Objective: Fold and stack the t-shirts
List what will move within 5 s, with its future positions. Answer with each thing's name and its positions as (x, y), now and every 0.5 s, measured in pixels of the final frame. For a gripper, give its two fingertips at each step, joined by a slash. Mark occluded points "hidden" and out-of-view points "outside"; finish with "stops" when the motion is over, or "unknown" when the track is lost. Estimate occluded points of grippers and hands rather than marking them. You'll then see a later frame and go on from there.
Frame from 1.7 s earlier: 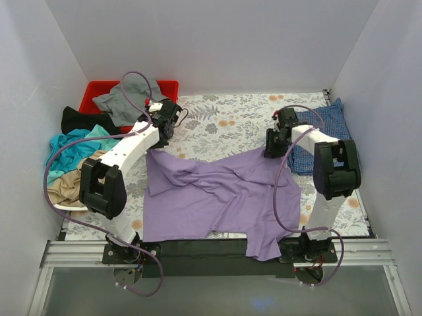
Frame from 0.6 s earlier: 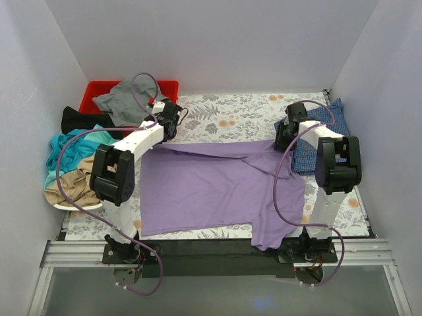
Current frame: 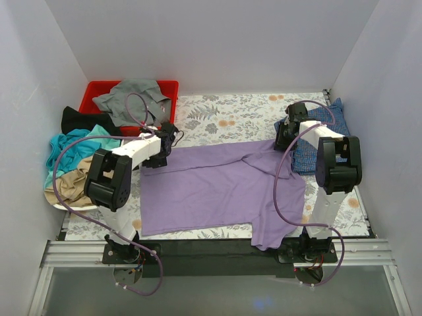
robot's left gripper: (133, 169)/(152, 166) (152, 149)/(173, 145) (172, 158)/(192, 154) (172, 158)/(192, 154) (171, 157)/(191, 154) (170, 158)/(190, 154) (170, 158)/(190, 155) (169, 158)/(190, 155) (170, 158)/(190, 155) (169, 158)/(189, 155) (163, 155)/(184, 153)
robot's right gripper: (275, 148)/(282, 150) (275, 144)/(282, 145) (271, 166)/(278, 167) (272, 166)/(272, 166) (269, 191)/(279, 191) (266, 159)/(276, 160) (264, 158)/(273, 158) (259, 169)/(268, 168) (255, 190)/(264, 189) (255, 185)/(266, 184) (261, 175)/(273, 175)

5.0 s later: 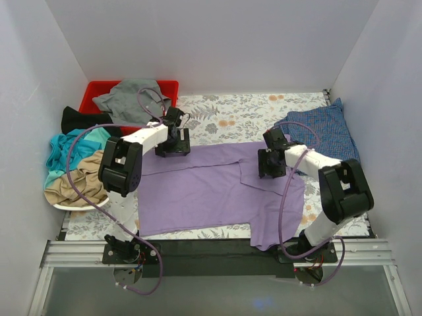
purple t-shirt: (222, 190) (217, 177) stops
robot's left gripper: (164, 156)/(184, 154) (151, 145)/(171, 143) (154, 140)/(175, 137) (155, 189)/(174, 180) (156, 213)/(178, 205) (147, 217)/(170, 208) (150, 227)/(173, 219) (158, 208)/(180, 199) (160, 218)/(180, 207) (163, 215)/(178, 209) (169, 212)/(171, 211)
robot's right gripper: (261, 176)/(273, 176) (254, 160)/(265, 159) (260, 140)/(274, 139) (269, 197)/(281, 200) (262, 223)/(274, 224) (271, 228)/(288, 229) (272, 227)/(289, 230) (268, 225)/(285, 229) (267, 227)/(284, 230) (268, 229)/(283, 230) (274, 228)/(274, 228)

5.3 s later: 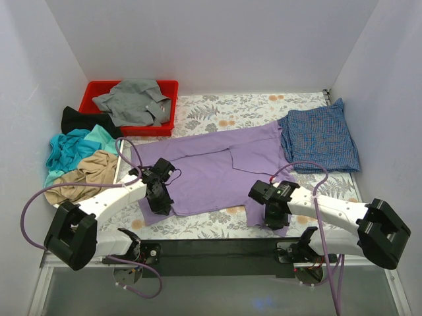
purple t-shirt: (216, 176) (216, 174) (216, 174) (216, 174) (216, 174) (216, 173) (216, 170) (216, 166) (216, 164) stops
robot's left gripper: (167, 214)/(168, 213) (160, 219)/(172, 214) (161, 220)/(166, 218) (163, 219)/(166, 218) (164, 218)/(165, 217) (165, 210)/(166, 210) (155, 200)/(156, 200) (153, 192)/(154, 191) (152, 181)/(153, 180) (143, 175)/(157, 170) (151, 185)/(164, 180)
robot's right gripper: (274, 228)/(274, 228) (274, 219)/(274, 219) (274, 216)/(274, 216) (274, 215)/(274, 215) (275, 215)/(275, 215) (275, 209)/(275, 209) (286, 191)/(286, 191) (287, 177)/(287, 177) (282, 160)/(282, 160) (275, 145)/(277, 145) (276, 146)/(278, 146)

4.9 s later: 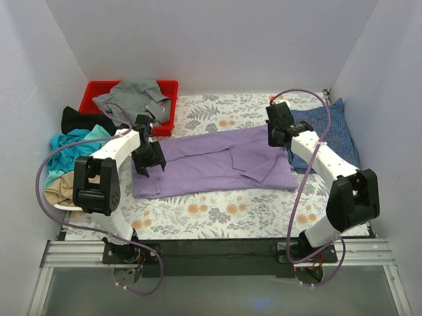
robot's left gripper: (149, 176)/(163, 171) (148, 191)/(161, 187) (150, 186)/(151, 186) (140, 176)/(143, 175) (131, 179)/(133, 179) (123, 173)/(142, 167) (133, 168)/(153, 160) (134, 169)/(155, 161) stops
robot's right gripper: (275, 142)/(278, 142) (276, 152)/(278, 152) (275, 156)/(278, 156) (277, 156)/(279, 156) (277, 156)/(280, 156) (264, 176)/(269, 176) (256, 177)/(261, 178) (256, 178)/(261, 179) (259, 178)/(259, 178) (253, 158)/(253, 158) (249, 142)/(253, 142)

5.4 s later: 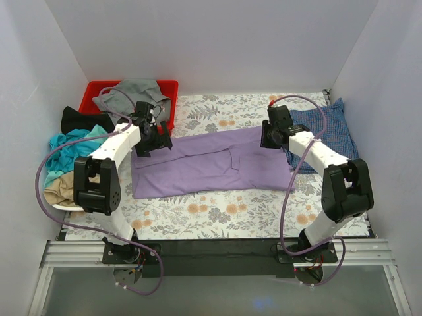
purple t-shirt: (216, 163) (216, 163) (212, 167) (208, 171) (207, 171) (207, 171) (212, 174) (218, 179) stops
robot's left gripper: (151, 156)/(171, 149) (165, 163)/(185, 158) (179, 187)/(200, 183) (193, 217)/(214, 215) (198, 177)/(220, 177) (178, 186)/(200, 186) (191, 200)/(213, 199) (199, 196)/(221, 195) (197, 141)/(218, 136) (207, 129)/(224, 124) (208, 122)/(222, 117)
robot's right gripper: (262, 145)/(267, 145) (259, 157)/(264, 157) (243, 134)/(247, 134) (222, 125)/(228, 125) (232, 116)/(240, 115) (243, 131)/(253, 130) (230, 120)/(239, 120) (224, 116)/(232, 117) (232, 121)/(243, 119) (248, 129)/(260, 126) (250, 144)/(261, 142)

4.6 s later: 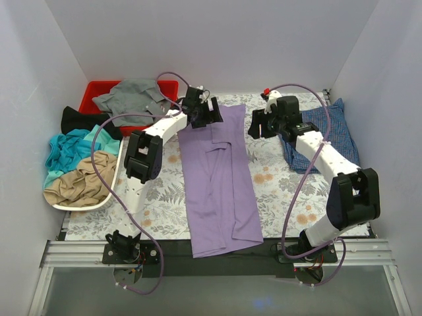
robot's left gripper: (206, 126)/(223, 121) (208, 125)/(222, 120) (212, 124)/(218, 122) (215, 124)/(216, 124) (210, 123)/(211, 123) (203, 123)/(204, 122) (193, 133)/(210, 127) (181, 188)/(202, 182) (170, 228)/(191, 220) (176, 245)/(198, 239) (194, 244)/(198, 243)
robot's right gripper: (249, 132)/(261, 129) (250, 145)/(261, 142) (249, 149)/(260, 147) (249, 153)/(260, 151) (249, 157)/(260, 155) (249, 158)/(259, 156) (251, 162)/(262, 161) (255, 201)/(266, 200) (256, 226)/(269, 227) (255, 233)/(268, 234) (253, 235)/(262, 236)

